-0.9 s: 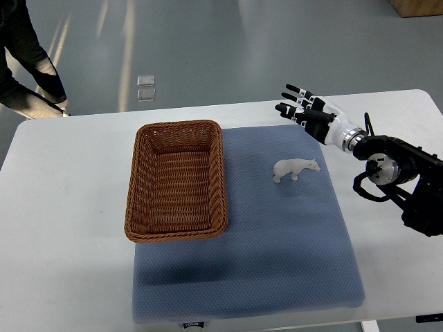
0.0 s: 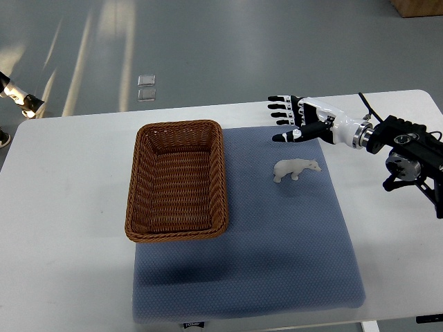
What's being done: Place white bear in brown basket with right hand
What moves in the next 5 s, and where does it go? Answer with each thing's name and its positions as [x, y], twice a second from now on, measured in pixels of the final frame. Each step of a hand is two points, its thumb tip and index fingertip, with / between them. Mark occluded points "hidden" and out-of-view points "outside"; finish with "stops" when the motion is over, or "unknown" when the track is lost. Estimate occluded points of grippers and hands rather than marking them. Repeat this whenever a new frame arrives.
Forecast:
white toy bear: [296, 169] [296, 169] [296, 169] [295, 168] [293, 165] [273, 152] [203, 154] [165, 202] [167, 216] stops
black and white robot hand: [273, 138]/[269, 98] [292, 174]/[263, 133] [296, 180]/[263, 144] [297, 175]/[271, 149] [292, 169]/[274, 156] [274, 155]/[255, 145] [204, 159]/[185, 146] [188, 167]/[157, 122] [220, 139]/[214, 93] [244, 125]/[250, 96] [255, 112]/[264, 88]

